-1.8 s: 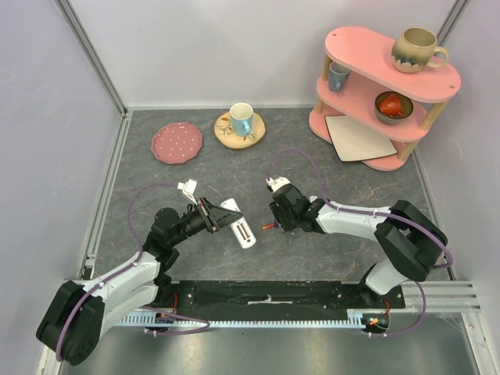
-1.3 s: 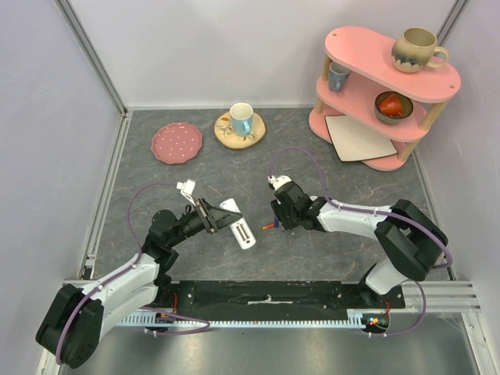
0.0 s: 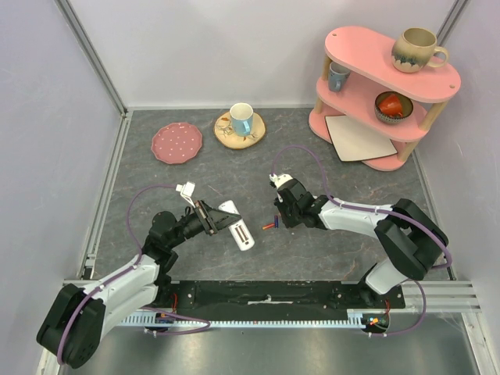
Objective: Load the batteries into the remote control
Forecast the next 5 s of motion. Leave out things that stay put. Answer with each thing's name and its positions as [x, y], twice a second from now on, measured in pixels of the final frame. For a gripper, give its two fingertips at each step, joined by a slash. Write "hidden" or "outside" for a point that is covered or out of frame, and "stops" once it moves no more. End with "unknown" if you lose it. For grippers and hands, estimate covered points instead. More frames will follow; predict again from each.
white remote control: [237, 226] [237, 223] [244, 213] [248, 210] stops
orange battery: hidden [284, 211] [268, 206] [260, 212] [257, 216] stops
robot's left gripper: [238, 216]/[240, 216] [238, 214]/[240, 213] [245, 205]/[246, 202] [251, 202]/[252, 200] [254, 200]/[255, 198] stops
robot's right gripper: [284, 221]/[286, 220] [288, 218]/[288, 218] [270, 208]/[270, 208] [264, 221]/[264, 221] [263, 224]/[263, 224] [263, 224]/[263, 224] [261, 221]/[261, 221] [259, 220]/[259, 220] stops

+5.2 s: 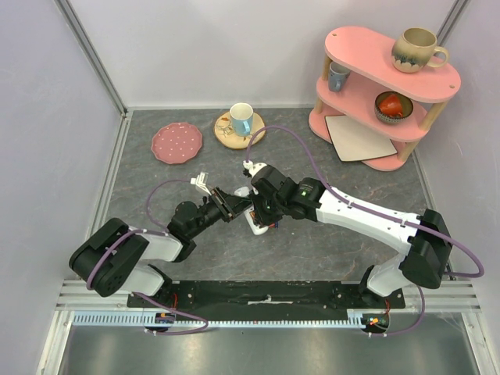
white remote control: [252, 211] [251, 211] [250, 211] [249, 210] [247, 208] [246, 207] [241, 202] [233, 202] [229, 209] [223, 207] [218, 208]
orange battery: [254, 217] [253, 217] [252, 216] [252, 216] [263, 242] [281, 276] [290, 288] [290, 288] [290, 288] hidden hidden
robot's left gripper: [254, 201]/[255, 199] [252, 201]/[254, 199] [252, 201]/[254, 199] [252, 200]/[253, 199] [248, 197]/[250, 196] [248, 197]/[250, 196] [245, 193]/[247, 191] [230, 190]/[232, 188] [229, 199]/[230, 197] [225, 196]/[225, 196] [216, 196]/[216, 197]
robot's right gripper: [257, 221]/[257, 221] [255, 220]/[255, 220] [254, 221]/[254, 221] [251, 219]/[254, 218] [247, 217]/[252, 215] [245, 216]/[252, 214] [253, 210]/[262, 206] [291, 249]/[299, 244] [288, 277]/[297, 268] [287, 290]/[295, 282] [289, 289]/[294, 284]

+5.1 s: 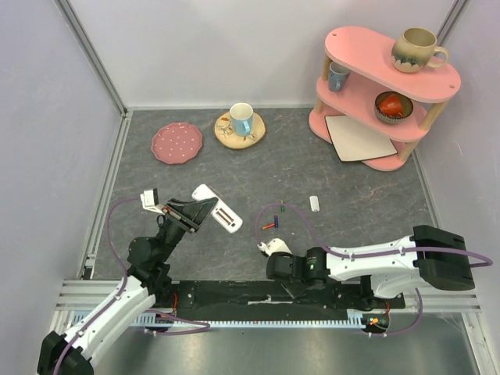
white remote control: [217, 209] [220, 209] [232, 212] [244, 209] [245, 211] stops
robot's left gripper: [217, 196]/[216, 197] [220, 196]/[219, 197] [232, 201]/[233, 200] [247, 202]/[247, 199] [248, 200]/[249, 197] [245, 206]/[246, 205] [243, 206]/[245, 204] stops
robot's right gripper: [289, 290]/[294, 284] [292, 289]/[294, 287] [278, 244]/[278, 244] [269, 213]/[269, 213] [253, 224]/[253, 224] [254, 226]/[254, 226] [252, 231]/[252, 231] [254, 228]/[254, 228] [251, 227]/[251, 227] [250, 226]/[250, 226] [248, 223]/[248, 223]

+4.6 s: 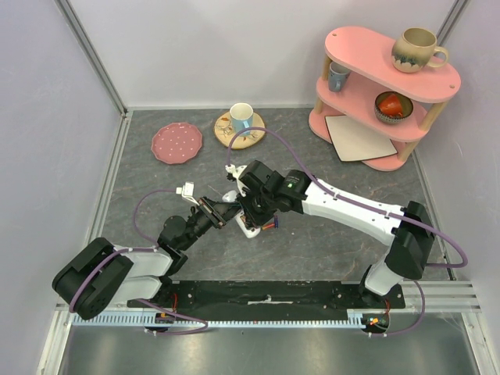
white remote control: [241, 214] [241, 213] [242, 211] [242, 210] [242, 210] [243, 210] [244, 210] [245, 209] [248, 209] [255, 209] [261, 213]
orange battery: [245, 221] [245, 220] [245, 219] [246, 218] [247, 219] [250, 222] [252, 221] [254, 221] [256, 219] [262, 218] [266, 221]
robot's left gripper: [243, 204]/[244, 203] [242, 203]/[244, 202] [243, 201]/[245, 199] [243, 200]/[245, 198] [243, 200]/[245, 198] [243, 200]/[245, 198] [243, 199]/[245, 197] [246, 199]/[247, 197] [249, 199]/[250, 197] [255, 199]/[256, 196] [262, 205]/[263, 201]
robot's right gripper: [249, 225]/[249, 225] [248, 224]/[248, 224] [248, 222]/[248, 222] [248, 221]/[248, 221] [247, 222]/[249, 220] [246, 222]/[250, 220] [246, 221]/[251, 219] [244, 217]/[250, 213] [243, 205]/[249, 201] [265, 203]/[267, 201] [280, 222]/[280, 222]

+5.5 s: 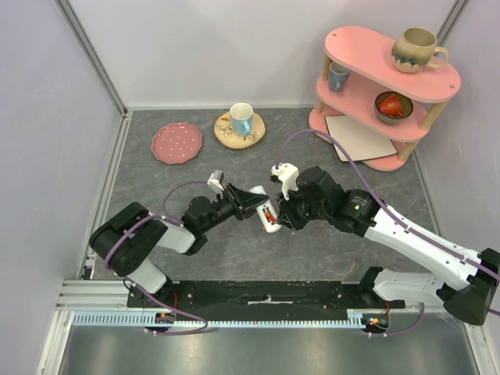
robot's right gripper: [277, 220]/[278, 219] [276, 220]/[276, 220] [273, 221]/[273, 221] [270, 222]/[270, 222] [267, 222]/[268, 222] [270, 224]/[271, 223] [272, 224]/[274, 222] [269, 214]/[273, 210] [267, 216]/[271, 212] stops

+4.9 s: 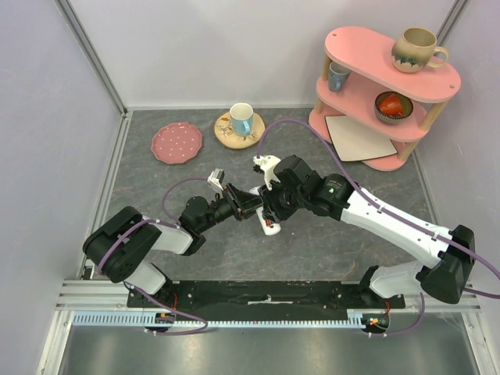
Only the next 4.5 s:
robot's right gripper: [264, 216]/[268, 212] [263, 214]/[268, 210] [269, 202]/[279, 195] [269, 217]/[286, 202] [267, 215]/[278, 206] [263, 222]/[271, 215] [260, 222]/[267, 218] stops

